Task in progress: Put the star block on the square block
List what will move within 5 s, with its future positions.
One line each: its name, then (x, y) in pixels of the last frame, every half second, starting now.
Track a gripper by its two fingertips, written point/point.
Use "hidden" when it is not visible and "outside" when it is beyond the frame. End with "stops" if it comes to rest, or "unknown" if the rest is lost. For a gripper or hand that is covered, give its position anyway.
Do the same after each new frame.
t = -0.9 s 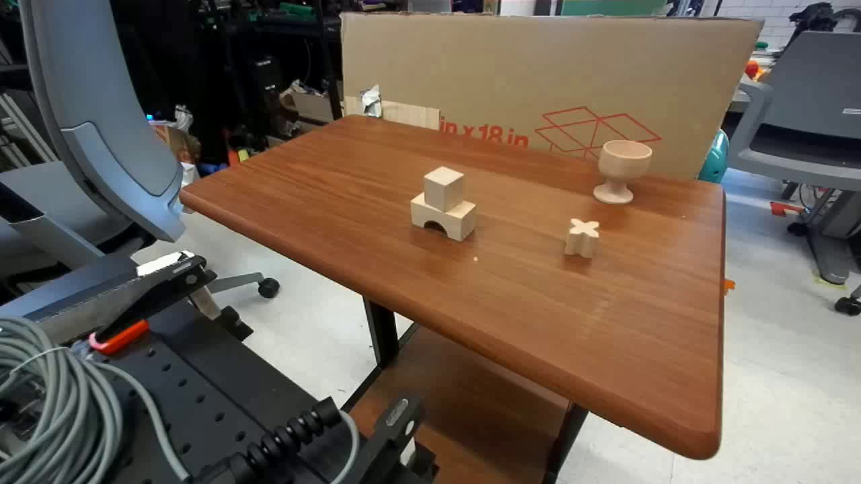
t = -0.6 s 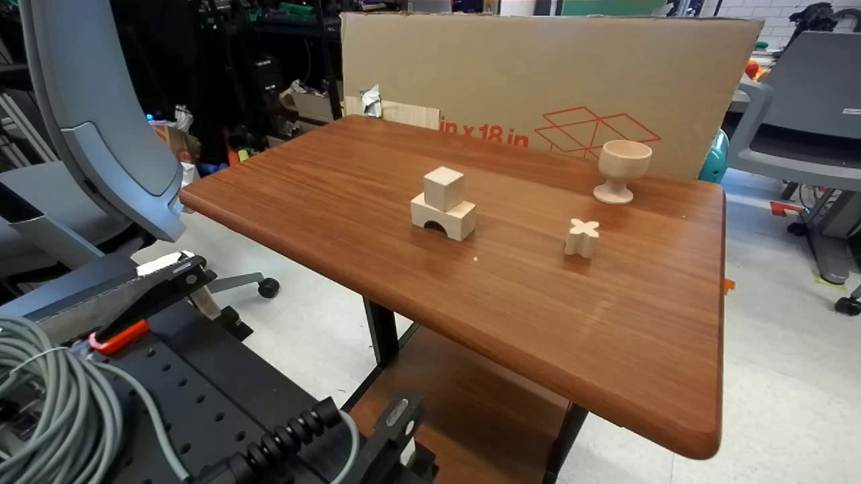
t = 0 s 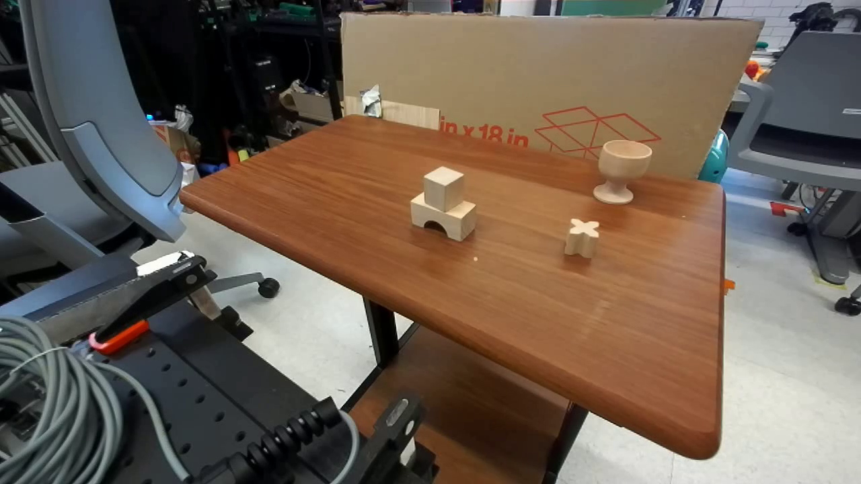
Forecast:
wooden star block: (581, 238) (581, 238) (581, 238) (581, 238) (581, 238) (581, 238) (581, 238) (581, 238) (581, 238) (580, 229) (588, 180)
gripper: outside outside outside outside outside (729, 114)/(540, 97) (717, 241)/(558, 205) (658, 268)/(538, 238) (638, 267)/(535, 243) (587, 246)/(545, 237) (615, 190)/(583, 185)

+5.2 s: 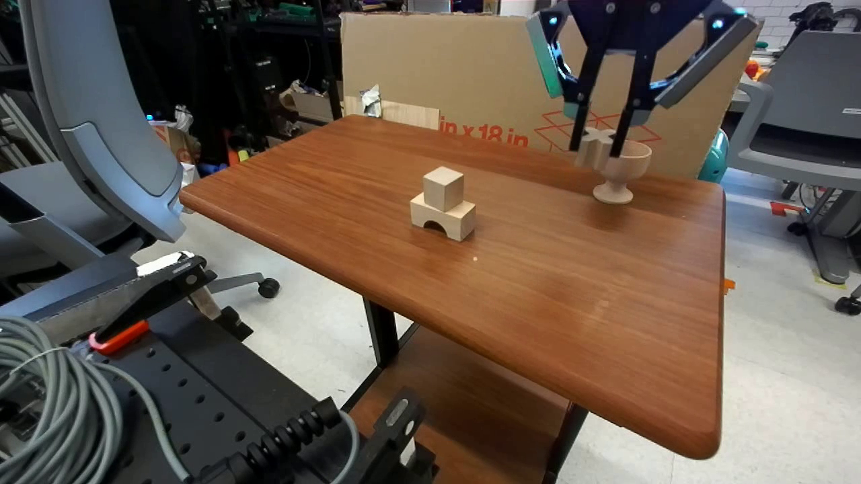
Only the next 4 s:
wooden star block: (593, 149) (536, 121) (463, 161) (436, 170) (435, 173) (437, 169) (440, 157) (441, 164) (442, 164)
gripper: (611, 155)/(578, 150) (553, 128)/(524, 120) (478, 168)/(455, 159) (445, 176)/(423, 168) (448, 180)/(427, 171) (448, 178)/(426, 170) (452, 163)/(431, 156) (470, 174)/(412, 155) (491, 51)/(402, 48)

